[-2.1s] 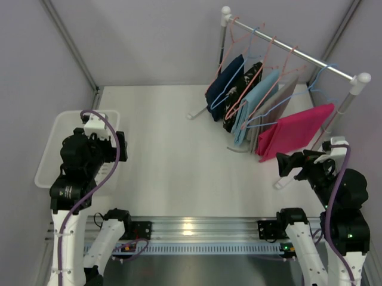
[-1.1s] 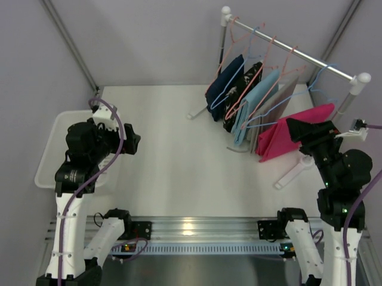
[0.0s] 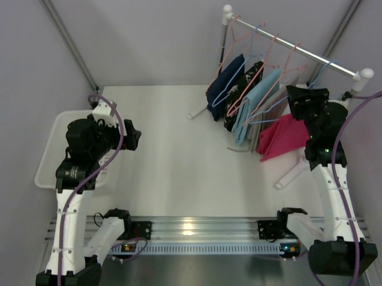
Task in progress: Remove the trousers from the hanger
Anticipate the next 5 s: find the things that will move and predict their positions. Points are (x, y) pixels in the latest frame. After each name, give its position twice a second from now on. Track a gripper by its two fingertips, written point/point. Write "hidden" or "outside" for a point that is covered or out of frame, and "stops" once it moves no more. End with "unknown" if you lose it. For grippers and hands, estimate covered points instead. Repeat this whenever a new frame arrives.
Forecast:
pink trousers: (294, 131) (294, 130) (291, 131) (289, 132) (286, 125) (279, 120) (269, 146) (244, 167) (236, 152) (239, 126) (218, 127)
light blue wire hanger: (301, 99) (301, 99) (300, 101) (297, 103) (294, 105) (294, 111) (289, 142) (274, 159) (270, 143) (261, 112) (228, 97)
robot's right gripper: (289, 86)/(289, 94) (287, 83)/(287, 91) (284, 87)/(284, 88) (284, 93)/(284, 94) (280, 92)/(280, 92) (281, 100)/(281, 100) (274, 136)/(274, 136) (265, 177)/(265, 176) (269, 143)/(269, 142) (281, 105)/(281, 105) (212, 101)/(212, 101)

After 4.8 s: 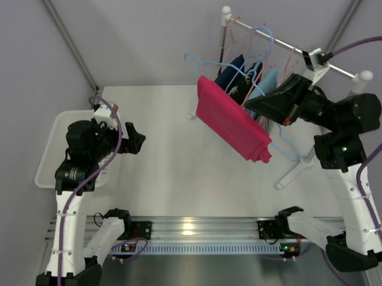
pink trousers: (232, 120) (203, 134) (195, 120) (166, 108) (164, 104) (168, 103) (172, 103) (170, 106) (167, 109) (163, 112) (151, 102)
light blue wire hanger: (246, 97) (209, 97) (188, 83) (169, 73) (166, 70) (167, 69) (168, 70) (168, 75) (167, 79) (168, 85) (169, 93)
robot's left gripper: (123, 133)/(144, 136) (117, 130)/(140, 135) (119, 123)/(141, 130) (136, 121)/(156, 131) (151, 138)/(168, 149) (155, 127)/(175, 133) (141, 116)/(155, 118) (148, 114)/(168, 118) (151, 111)/(162, 113) (154, 106)/(155, 106) (149, 95)/(150, 95)
robot's right gripper: (246, 103)/(246, 102) (196, 97)/(196, 97) (172, 79)/(172, 79) (154, 65)/(154, 65) (155, 65)/(156, 65) (157, 63)/(157, 63) (154, 63)/(155, 64) (152, 66)/(153, 66) (150, 68)/(150, 68) (155, 78)/(155, 78) (161, 91)/(161, 91)

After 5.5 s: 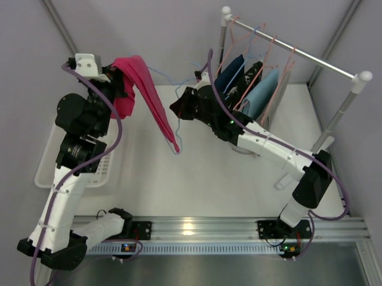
pink trousers: (138, 92) (98, 84) (66, 103) (44, 129) (49, 144) (75, 151) (93, 148) stops
light blue wire hanger: (169, 101) (177, 109) (179, 112) (177, 113) (176, 112) (175, 111) (180, 109) (221, 98) (294, 119) (310, 140) (300, 129)
robot's left gripper: (117, 62)/(119, 62) (71, 28)/(73, 28) (26, 45)/(29, 44) (10, 86)/(13, 86) (7, 111)/(9, 110) (60, 119)/(62, 119) (71, 127)/(92, 124) (64, 99)/(92, 97) (76, 97)/(102, 95) (78, 93)/(103, 91) (80, 96)/(105, 94)
robot's right gripper: (171, 106)/(171, 106) (174, 111)/(174, 111) (173, 111)/(173, 111) (172, 112)/(172, 112) (171, 111)/(171, 111) (170, 111)/(170, 111) (174, 109)/(174, 109) (215, 106)/(215, 106) (292, 122)/(293, 122) (308, 150)/(309, 150) (292, 124)/(292, 124)

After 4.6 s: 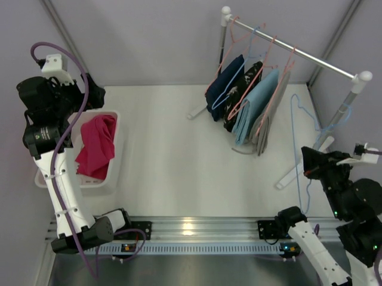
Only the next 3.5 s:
light blue wire hanger: (310, 144) (298, 125) (303, 111) (305, 105) (308, 106) (310, 107) (306, 105) (310, 105)
robot's left gripper: (78, 93)/(103, 90) (81, 99)/(107, 98) (84, 101)/(109, 100) (87, 107)/(111, 106) (87, 108)/(112, 108) (85, 104)/(111, 106) (86, 104)/(111, 104) (93, 113)/(118, 116)
robot's right gripper: (305, 146)/(305, 146) (294, 120)/(294, 120) (310, 101)/(310, 101) (304, 100)/(304, 100) (303, 106)/(304, 106) (297, 112)/(308, 116) (292, 116)/(320, 121) (251, 125)/(271, 113)

